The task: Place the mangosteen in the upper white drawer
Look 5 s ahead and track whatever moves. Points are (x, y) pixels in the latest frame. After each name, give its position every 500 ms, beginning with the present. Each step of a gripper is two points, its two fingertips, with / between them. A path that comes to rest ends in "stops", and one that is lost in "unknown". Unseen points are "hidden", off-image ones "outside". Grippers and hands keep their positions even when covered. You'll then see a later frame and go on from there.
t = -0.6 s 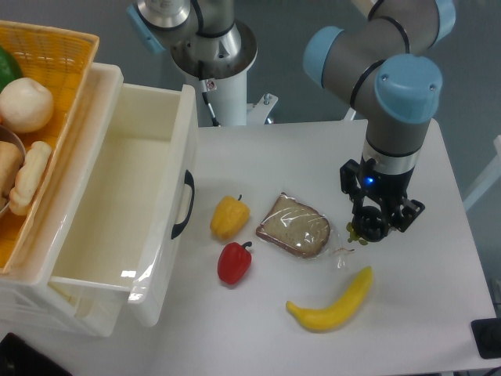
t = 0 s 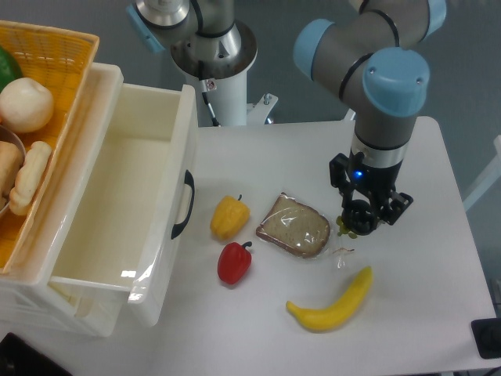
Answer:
dark mangosteen: (359, 218) (305, 198) (252, 178) (186, 165) (137, 168) (120, 177) (122, 188) (126, 197) (130, 215) stops
gripper: (369, 218)/(364, 215) (334, 200)/(329, 197) (265, 180)/(260, 177) (184, 162)/(180, 159) (139, 167)/(135, 162) (124, 179)/(120, 172) (129, 191)/(121, 179) (135, 202)/(120, 176) (140, 206)/(116, 165) (164, 201)/(129, 163) (265, 204)/(219, 175)

